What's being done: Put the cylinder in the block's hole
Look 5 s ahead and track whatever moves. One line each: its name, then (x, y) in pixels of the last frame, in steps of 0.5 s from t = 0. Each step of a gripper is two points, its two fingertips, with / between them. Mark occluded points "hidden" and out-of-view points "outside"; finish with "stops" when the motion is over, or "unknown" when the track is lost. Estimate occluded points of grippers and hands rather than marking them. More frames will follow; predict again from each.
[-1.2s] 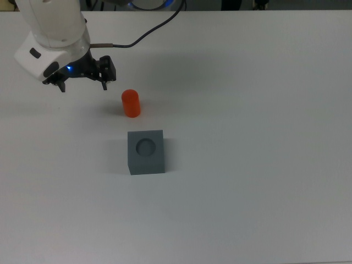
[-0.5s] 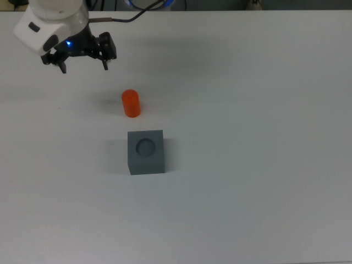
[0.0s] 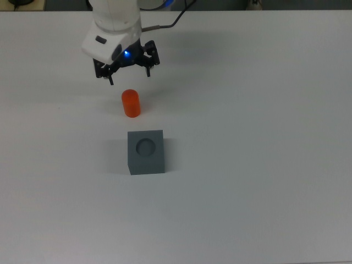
orange cylinder: (131, 103) (131, 103) (131, 103) (129, 101) (132, 99) (139, 120) (145, 137) (147, 139) (144, 138) stops
gripper: (114, 82)/(147, 75) (113, 96)/(144, 88) (115, 104)/(144, 97) (121, 103)/(137, 97) (124, 98)/(143, 92) (125, 116)/(145, 111) (138, 137)/(157, 132) (136, 137)/(156, 132) (133, 137)/(152, 132) (124, 132)/(152, 126) (85, 98)/(122, 93)

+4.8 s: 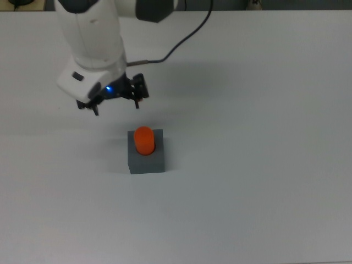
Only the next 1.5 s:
gripper: (99, 112)/(135, 106) (81, 92)/(118, 87) (81, 91)/(119, 87) (78, 87)/(116, 83)

